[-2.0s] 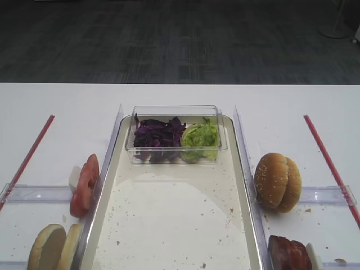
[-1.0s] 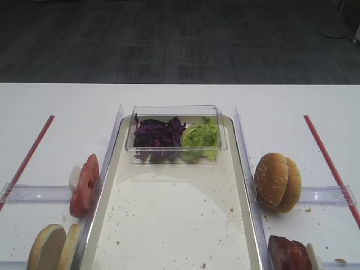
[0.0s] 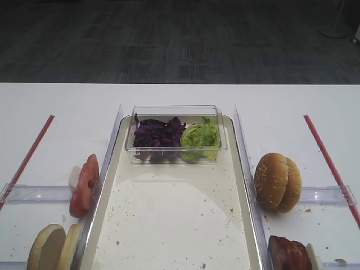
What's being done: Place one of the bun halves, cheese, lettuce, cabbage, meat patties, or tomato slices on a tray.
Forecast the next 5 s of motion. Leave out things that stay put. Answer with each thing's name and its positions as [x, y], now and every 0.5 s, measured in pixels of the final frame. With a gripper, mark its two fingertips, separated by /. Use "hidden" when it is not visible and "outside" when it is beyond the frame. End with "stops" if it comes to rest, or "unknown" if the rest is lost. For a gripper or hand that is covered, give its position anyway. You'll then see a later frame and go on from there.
robot's left gripper: outside outside outside outside/[4, 210] outside/[30, 225] [19, 261]/[61, 268] [61, 261]/outside [62, 260]/[99, 269] [62, 251]/[96, 258] [68, 250]/[98, 254] [67, 253]/[92, 257]

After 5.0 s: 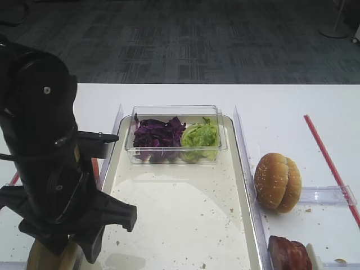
plain bottom bun half: [69, 251] [69, 251] [67, 251] [64, 251] [64, 251] [64, 251] [66, 242] [101, 225] [127, 214] [153, 203] [166, 194]
robot's left gripper: [67, 253]/[92, 257] [61, 255]/[81, 259] [62, 254]/[76, 257] [65, 251]/[69, 252] [65, 251]/[68, 251] [64, 251]/[67, 252] [67, 239]/[70, 240] [99, 211]/[102, 212] [130, 207]/[132, 208] [153, 196]/[155, 197] [159, 181]/[160, 181]

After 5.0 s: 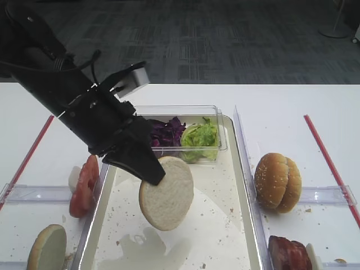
plain bottom bun half: [166, 194] [170, 203] [169, 213] [168, 213] [168, 210] [169, 206] [168, 205] [168, 206] [165, 208] [164, 211] [164, 212]
robot's left gripper: [159, 181]/[160, 181] [162, 193]/[164, 193] [163, 205]/[164, 205] [160, 201]/[161, 201] [160, 199]/[161, 199] [158, 195]/[160, 195] [158, 194]/[159, 194] [154, 195]/[159, 195] [146, 199]/[154, 200] [142, 199]/[158, 200] [146, 191]/[163, 191]

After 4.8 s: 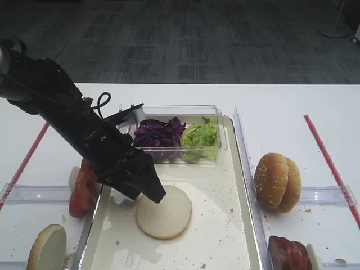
robot's left gripper: [142, 198]/[160, 199] [150, 184]/[167, 182] [134, 155]/[154, 155] [103, 126]/[127, 128] [78, 120]/[102, 127] [47, 114]/[72, 121] [21, 112]/[47, 117] [21, 106]/[48, 110] outside/[22, 95] outside outside

